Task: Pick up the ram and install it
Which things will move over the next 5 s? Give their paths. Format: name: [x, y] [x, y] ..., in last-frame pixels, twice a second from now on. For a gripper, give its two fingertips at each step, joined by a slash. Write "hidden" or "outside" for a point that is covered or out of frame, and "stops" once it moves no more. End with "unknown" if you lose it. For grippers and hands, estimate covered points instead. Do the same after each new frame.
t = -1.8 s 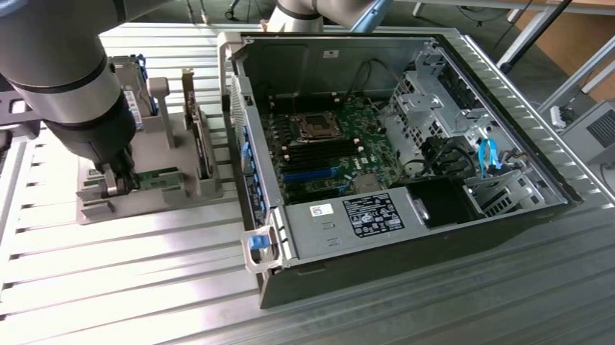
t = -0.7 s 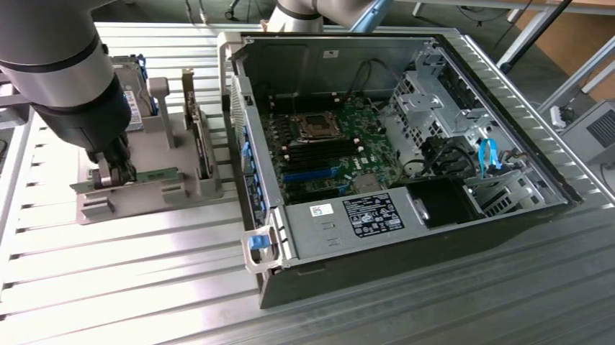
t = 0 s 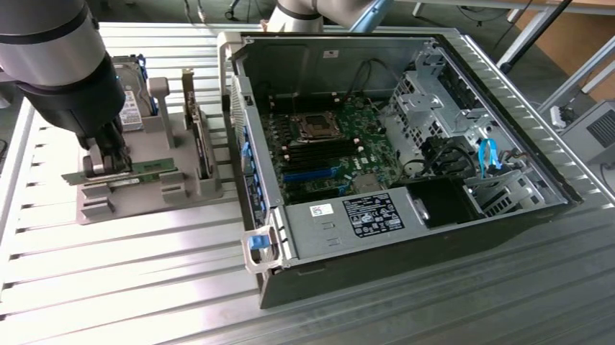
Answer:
green RAM stick: [118, 172] [115, 166] [111, 161] [108, 155] [104, 149] [101, 143] [98, 139] [95, 133] [90, 125] [95, 123] [105, 121]
black robot gripper: [111, 172]/[110, 165] [107, 166]/[106, 159] [103, 160]/[103, 154] [100, 154]/[99, 147] [96, 148]/[96, 141] [93, 141]/[93, 134] [91, 137]/[91, 130] [87, 131]/[87, 124] [83, 121]/[83, 114] [88, 119]/[88, 112] [98, 117]/[98, 111]

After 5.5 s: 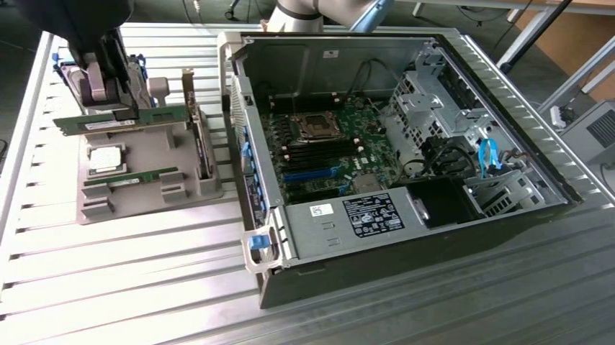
green RAM stick: [121, 120] [131, 119] [146, 119] [165, 118] [178, 116] [191, 115] [205, 115] [220, 114] [232, 112] [247, 111] [263, 110]
black robot gripper: [116, 116]/[115, 109] [128, 115]/[127, 109] [144, 114]/[142, 108] [164, 113]/[163, 106] [180, 112]/[178, 106] [195, 112]/[193, 105] [210, 111]/[208, 104] [226, 110]/[224, 103] [240, 108]/[238, 102] [257, 107]/[255, 101] [273, 106]/[271, 99]

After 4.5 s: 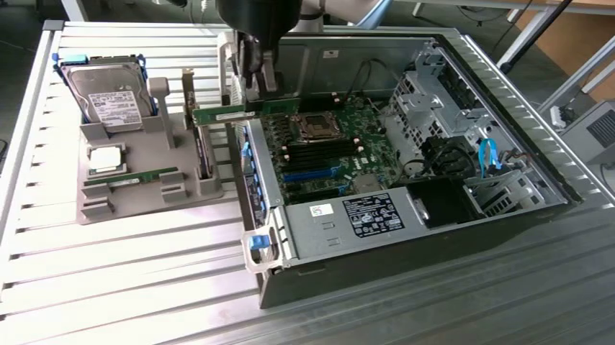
green RAM stick: [247, 111] [263, 110] [278, 109] [291, 109] [305, 107] [314, 107] [324, 106] [335, 105] [345, 103] [355, 102] [364, 100]
black robot gripper: [257, 107]/[255, 101] [273, 106]/[271, 99] [290, 105]/[288, 98] [304, 104]/[302, 97] [318, 103]/[316, 96] [329, 102]/[327, 95] [340, 101]/[337, 94] [351, 100]/[348, 93] [362, 99]/[359, 92] [372, 97]/[370, 91] [383, 96]/[380, 89]

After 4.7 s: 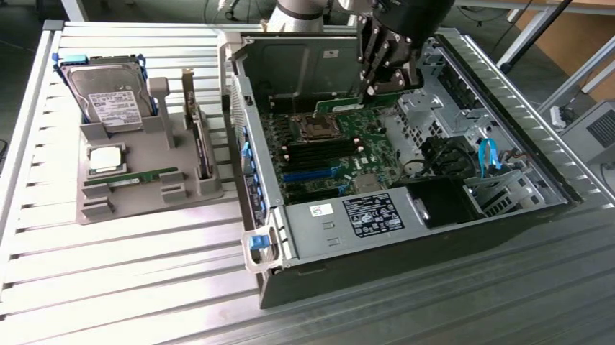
green RAM stick: [358, 102] [368, 100] [377, 98] [386, 96] [387, 96] [386, 97] [385, 98] [382, 100] [375, 105] [369, 108] [364, 110]
black robot gripper: [377, 97]/[374, 90] [387, 95]/[384, 88] [397, 93]/[394, 86] [406, 91]/[404, 85] [407, 91]/[404, 85] [406, 92]/[403, 85] [404, 93]/[401, 86] [400, 95]/[397, 88] [393, 99]/[390, 93] [387, 102]/[384, 96] [381, 105]/[378, 100]

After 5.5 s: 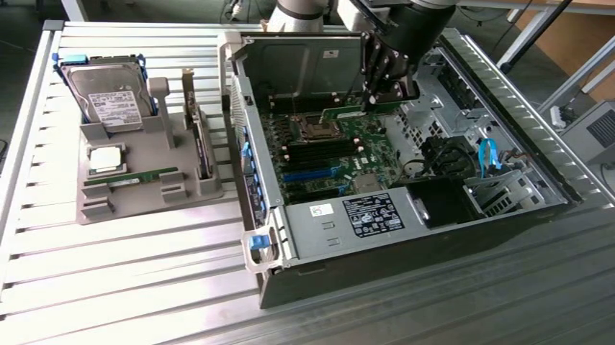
green RAM stick: [360, 112] [357, 117] [354, 119] [351, 122] [347, 125] [343, 129] [341, 130] [339, 132] [337, 134] [335, 135] [333, 139]
black robot gripper: [377, 107]/[374, 102] [373, 112]/[370, 106] [369, 115]/[366, 109] [365, 117]/[362, 111] [361, 120]/[359, 115] [357, 124]/[355, 118] [355, 126]/[353, 120] [353, 128]/[351, 122] [350, 130]/[348, 124] [349, 131]/[347, 126] [346, 135]/[344, 129]

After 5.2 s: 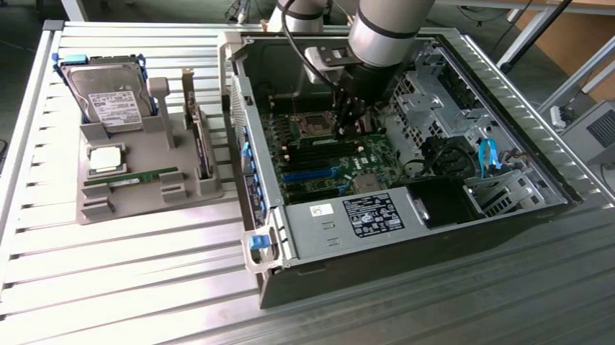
black robot gripper: [345, 136]/[343, 130] [343, 138]/[341, 132] [341, 140]/[339, 134] [339, 142]/[337, 136] [339, 143]/[337, 137] stops

